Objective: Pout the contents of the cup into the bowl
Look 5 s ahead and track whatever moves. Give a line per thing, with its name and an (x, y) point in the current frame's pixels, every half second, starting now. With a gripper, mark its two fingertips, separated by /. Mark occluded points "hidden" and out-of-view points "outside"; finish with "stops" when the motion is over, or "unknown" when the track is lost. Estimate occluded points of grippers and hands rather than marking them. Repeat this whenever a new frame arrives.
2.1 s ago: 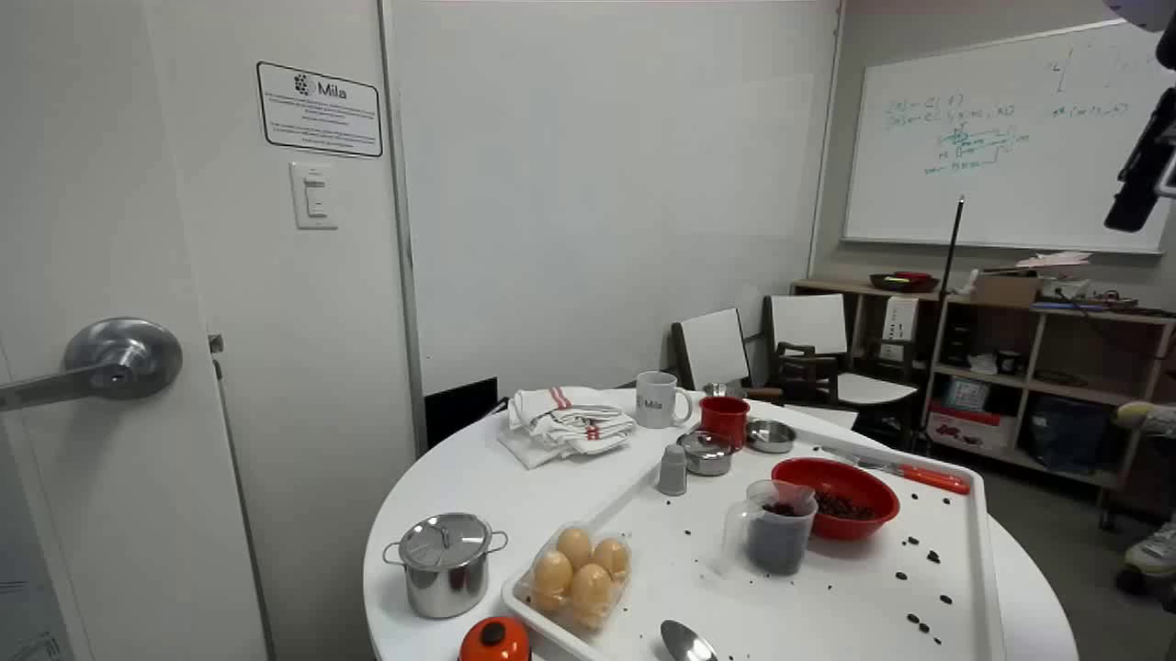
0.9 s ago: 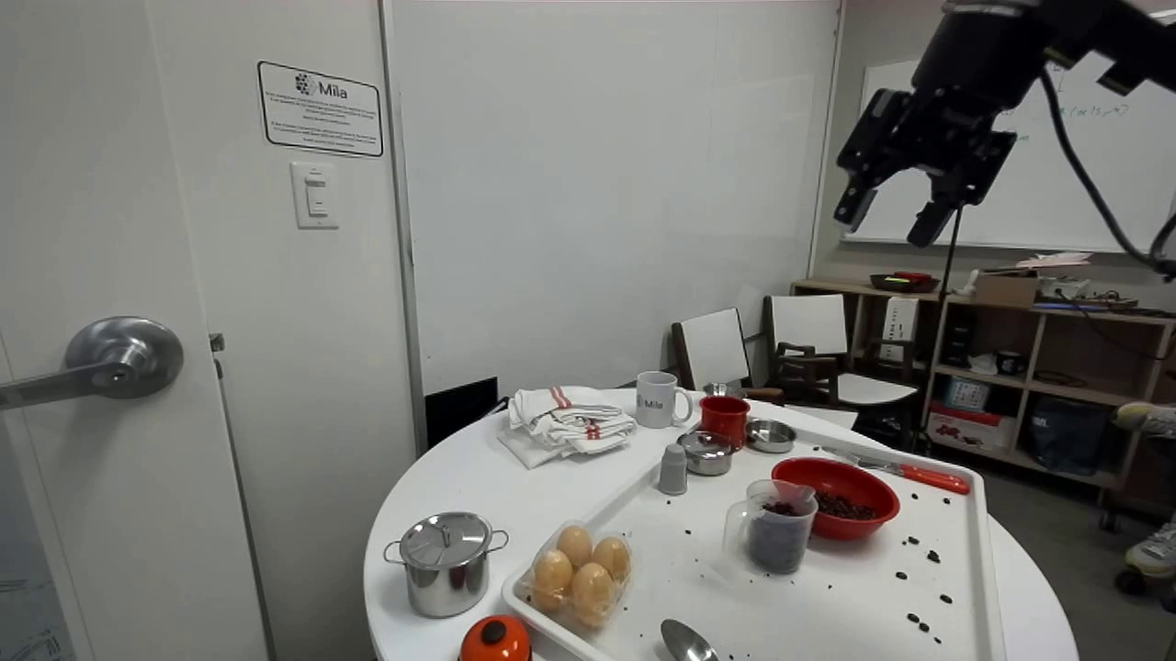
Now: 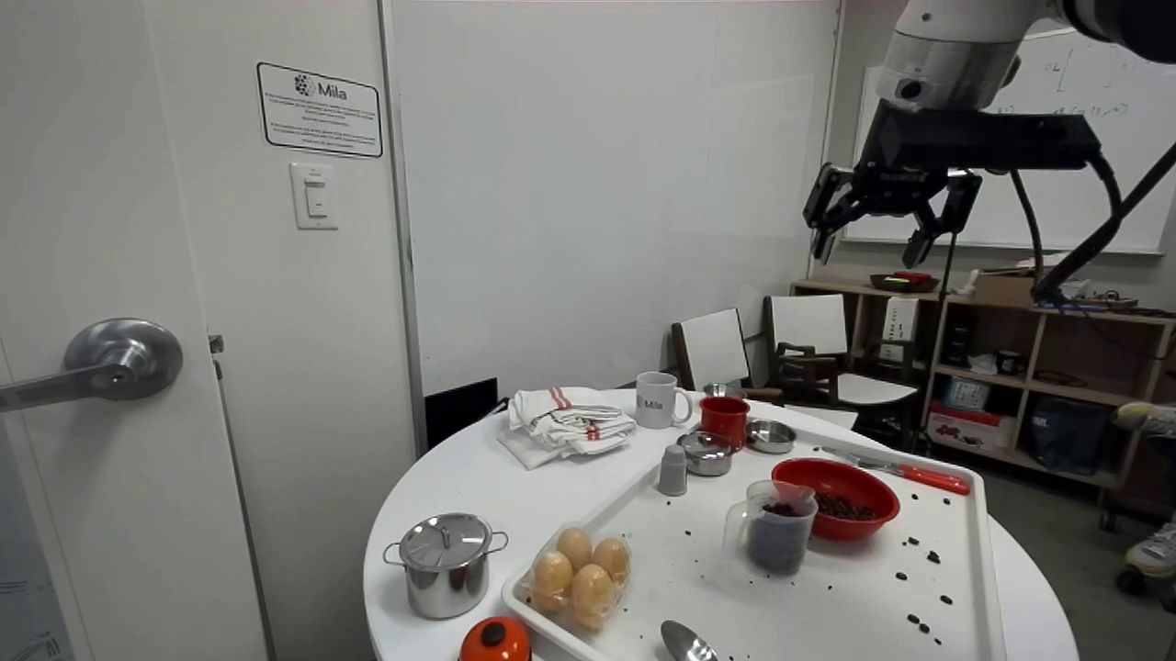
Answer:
gripper: (899, 263)/(818, 259) (953, 302)/(860, 299) (898, 363)/(811, 344) (903, 367)/(819, 344) (916, 400)/(841, 362) (882, 391)/(819, 357) (852, 450)/(779, 413) (837, 466)/(763, 431) (840, 475)/(768, 440) (829, 494)/(762, 459) (788, 500)/(727, 464)

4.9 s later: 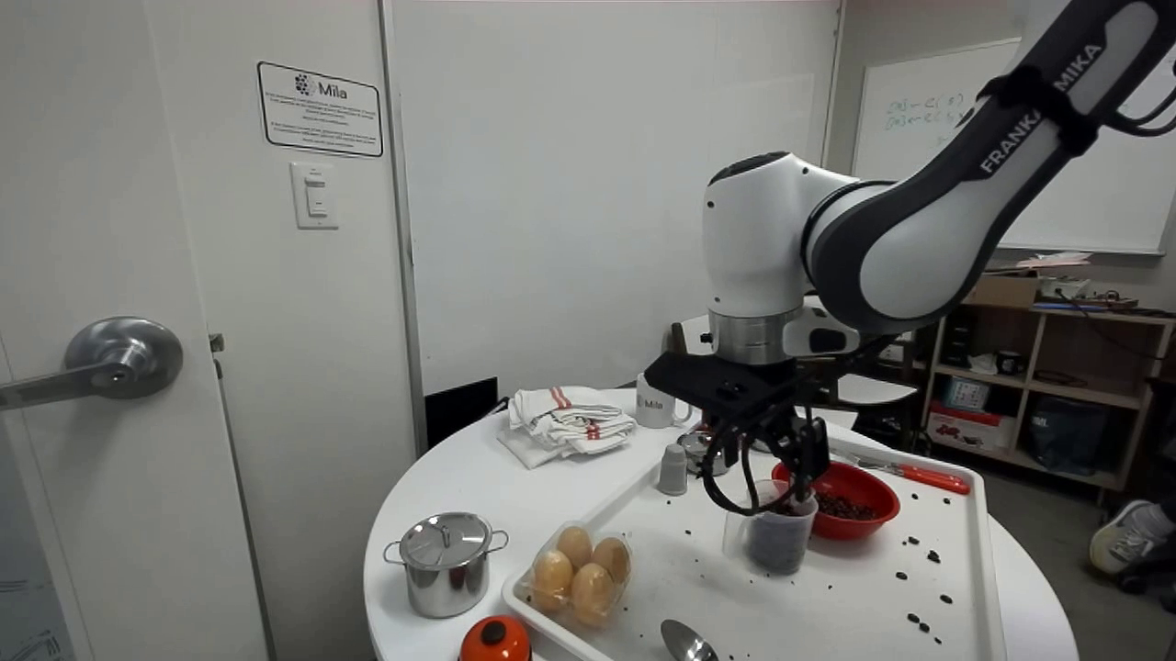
clear plastic measuring cup: (774, 527) (774, 527) (774, 527) (775, 523) (774, 497) (776, 474) (809, 496) (820, 507) (815, 503) (799, 476) (794, 431)
gripper: (793, 500)/(731, 464) (773, 512)/(716, 477) (758, 521)/(719, 495) (747, 521)/(732, 512) (740, 494)/(725, 485) (758, 455)/(739, 448) (798, 473)/(778, 468) (808, 475)/(787, 471) (810, 476)/(788, 473) (794, 451)/(774, 447) (792, 392)/(773, 388)

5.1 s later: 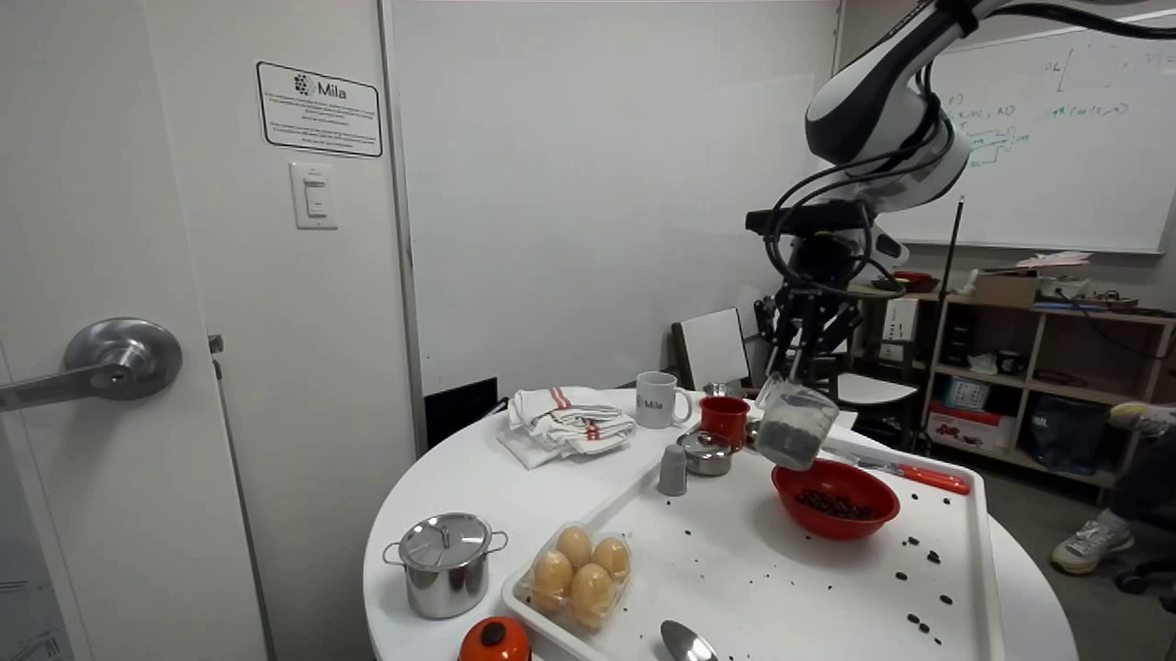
clear plastic measuring cup: (794, 424) (823, 407) (849, 389) (863, 361) (861, 341) (865, 324) (869, 315) (865, 324) (857, 343) (847, 357) (838, 369)
gripper: (794, 385)/(775, 382) (834, 361)/(813, 359) (872, 339)/(849, 336) (891, 312)/(868, 308) (893, 292)/(871, 288) (900, 276)/(877, 272) (907, 263)/(883, 259) (899, 276)/(876, 272) (891, 292)/(868, 289) (873, 316)/(852, 313) (862, 324)/(842, 322)

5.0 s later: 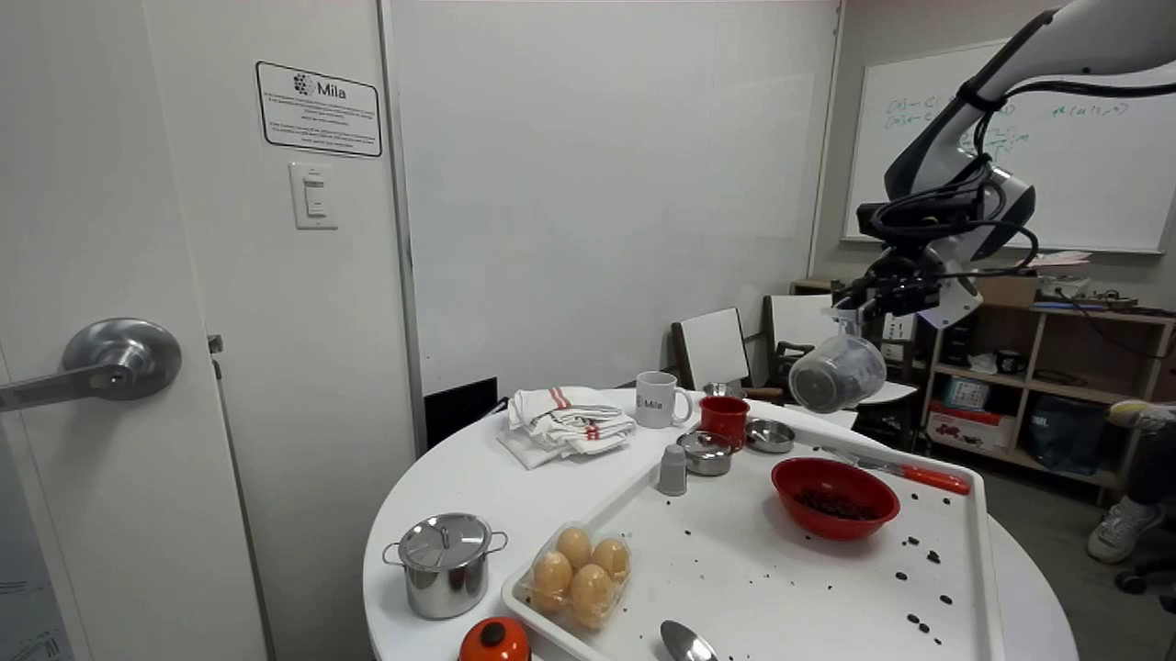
clear plastic measuring cup: (838, 369) (841, 366) (838, 367) (840, 364) (831, 369) (810, 383) (810, 397) (812, 392) (808, 375) (823, 413) (826, 453)
gripper: (862, 324)/(842, 322) (864, 320)/(845, 320) (861, 322)/(841, 322) (865, 317)/(845, 317) (855, 322)/(836, 322) (828, 341)/(812, 339) (826, 355)/(808, 352) (819, 351)/(802, 346) (824, 342)/(805, 335) (841, 383)/(819, 377) (856, 434)/(831, 428)

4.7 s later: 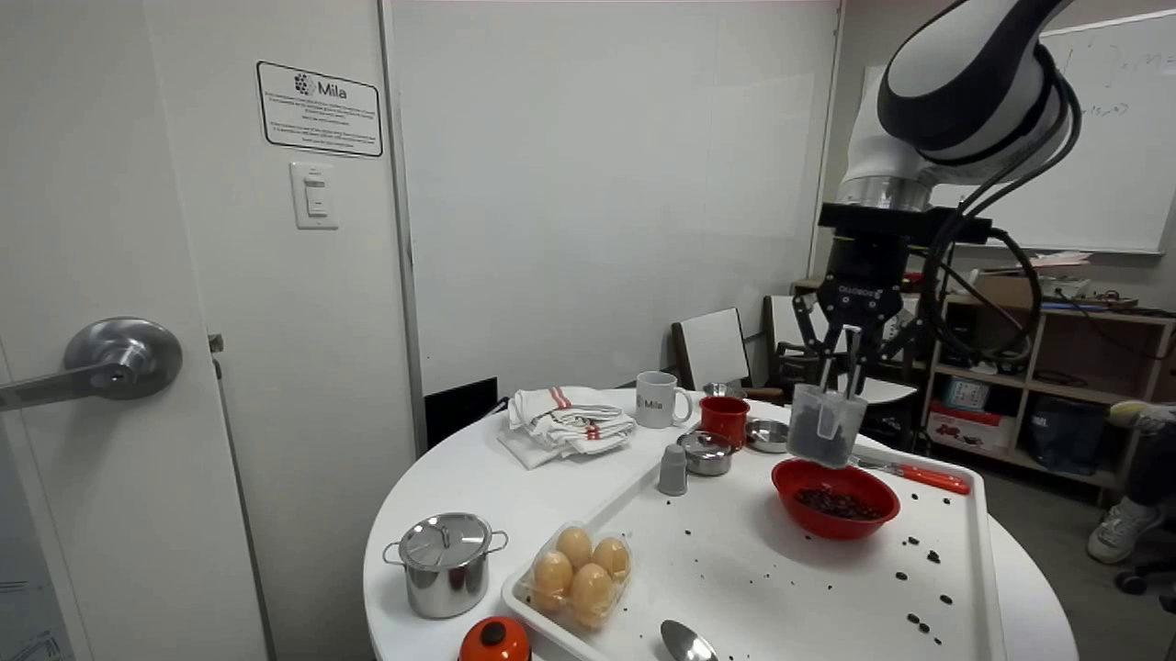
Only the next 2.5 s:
clear plastic measuring cup: (827, 426) (825, 467) (809, 496) (819, 528) (836, 556) (851, 578)
gripper: (846, 400)/(823, 394) (854, 448)/(830, 442) (837, 487)/(814, 479) (844, 530)/(819, 522) (856, 546)/(831, 539) (886, 548)/(817, 533)

